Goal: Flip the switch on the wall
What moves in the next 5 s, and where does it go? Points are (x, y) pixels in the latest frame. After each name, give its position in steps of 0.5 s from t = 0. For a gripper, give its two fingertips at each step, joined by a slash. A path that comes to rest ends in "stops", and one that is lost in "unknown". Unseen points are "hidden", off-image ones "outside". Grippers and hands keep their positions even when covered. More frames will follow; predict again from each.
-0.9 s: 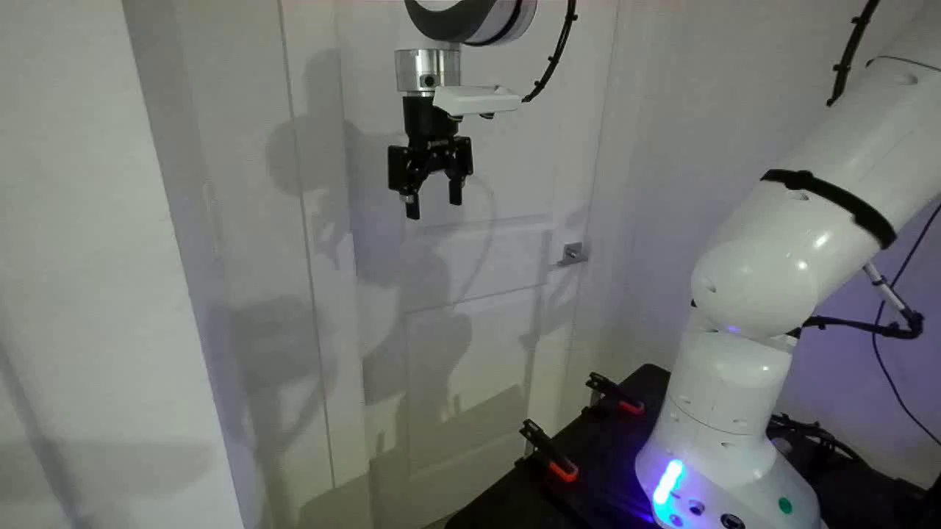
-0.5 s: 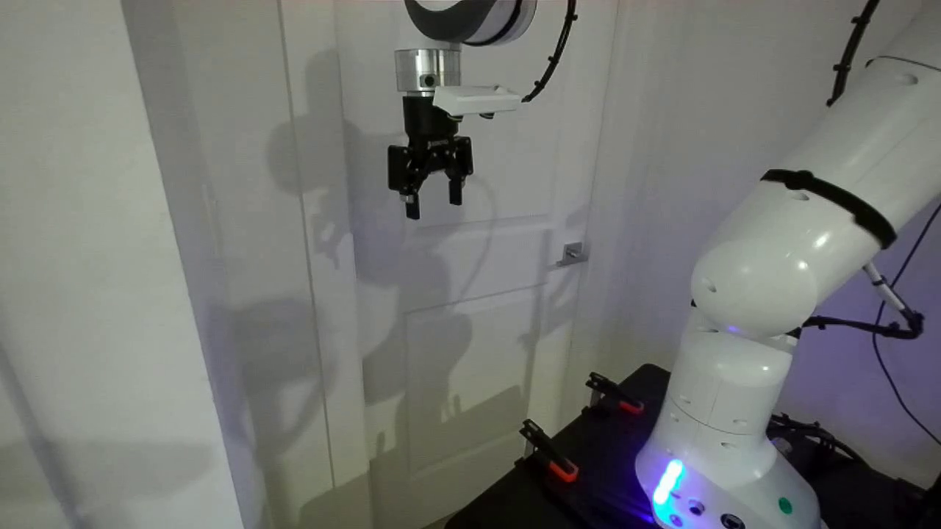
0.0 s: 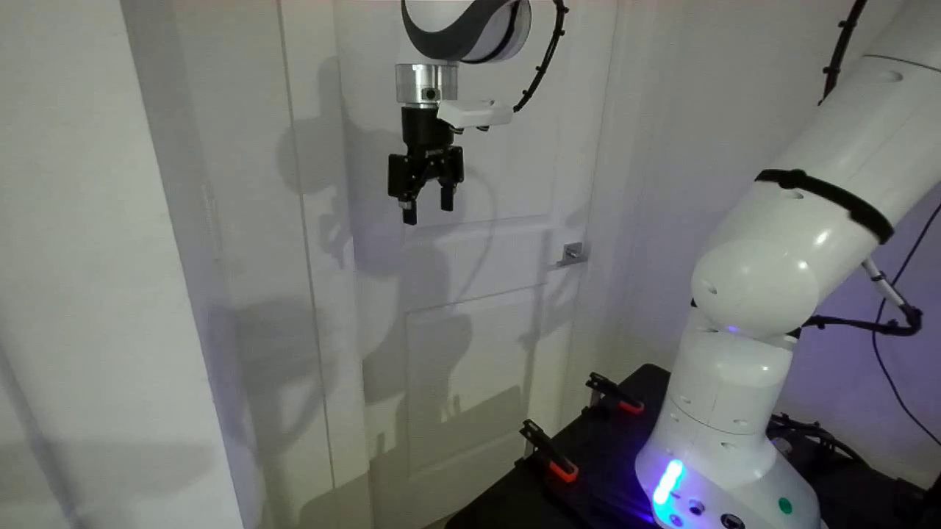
gripper: (444, 211)/(411, 223) (402, 216)/(379, 227) (342, 227)/(335, 232) (308, 228)/(308, 228) (279, 231)/(279, 231) (258, 223)/(258, 223) (253, 223)/(253, 223) (246, 221)/(246, 221) (241, 218)/(241, 219) (231, 213)/(230, 213) (222, 209)/(222, 209)

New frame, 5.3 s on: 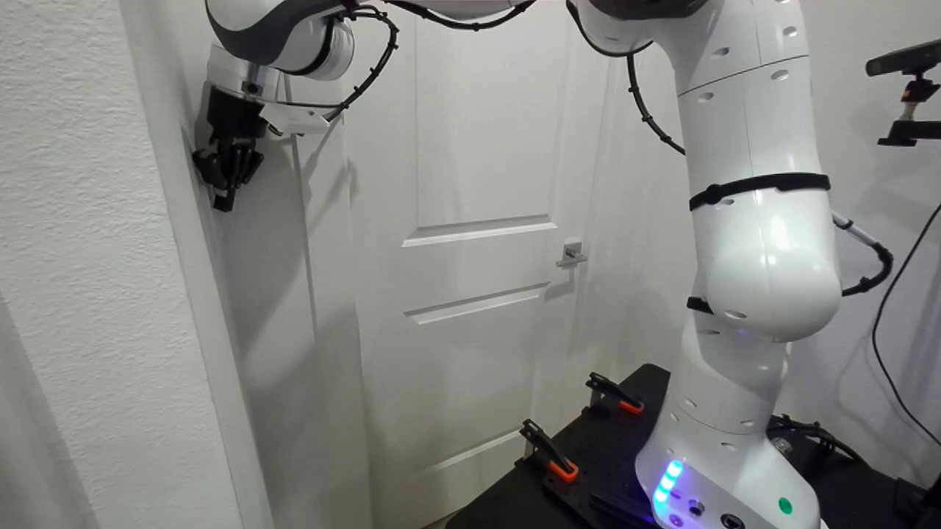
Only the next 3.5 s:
gripper: (222, 209)/(222, 209) (233, 209)/(232, 209) (248, 211)/(248, 211) (270, 207)/(270, 207) (306, 184)/(306, 184) (353, 150)/(353, 149) (383, 140)/(376, 129) (389, 146)/(376, 136)

